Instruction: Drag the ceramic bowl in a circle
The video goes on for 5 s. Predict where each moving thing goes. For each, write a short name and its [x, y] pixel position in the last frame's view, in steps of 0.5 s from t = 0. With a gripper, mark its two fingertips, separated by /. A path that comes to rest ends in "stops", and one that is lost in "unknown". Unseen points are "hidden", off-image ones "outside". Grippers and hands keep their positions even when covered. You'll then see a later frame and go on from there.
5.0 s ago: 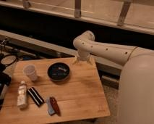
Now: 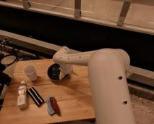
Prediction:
black ceramic bowl: [59, 72] [59, 74] [60, 76] [61, 77] [61, 79] [62, 81] [63, 83] [63, 85] [64, 86] [65, 88] [65, 90]
robot's right gripper: [62, 79]/[77, 75] [61, 81]/[76, 76] [65, 81]/[72, 79] [69, 79]/[71, 79] [70, 77]/[72, 76] [73, 76]/[75, 75] [78, 75]/[80, 75] [77, 79]/[80, 78] [81, 82]/[83, 81] [76, 85]/[79, 84] [75, 85]/[77, 84]

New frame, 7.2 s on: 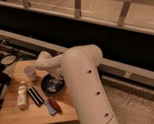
black ceramic bowl: [53, 85] [52, 82] [58, 77] [64, 72] [65, 75] [66, 80] [66, 84] [65, 86] [64, 87] [61, 86] [60, 86]
robot's right gripper: [62, 79]/[64, 77] [62, 78]/[64, 76] [66, 70]/[68, 69] [73, 67]/[75, 66] [76, 71]/[79, 70] [74, 76]/[76, 75] [75, 79]/[78, 78] [76, 81]/[79, 80] [73, 80]/[75, 79] [71, 81]/[74, 79] [71, 81]/[73, 79]

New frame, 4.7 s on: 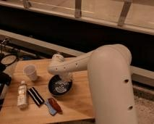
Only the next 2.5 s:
black ceramic bowl: [60, 86] [59, 86] [57, 85] [55, 82] [55, 82] [54, 81]
robot's right gripper: [70, 80]/[73, 79] [69, 80]/[71, 79] [67, 80]/[69, 79] [65, 77]/[67, 76] [64, 77]/[66, 75] [64, 76]/[66, 75]

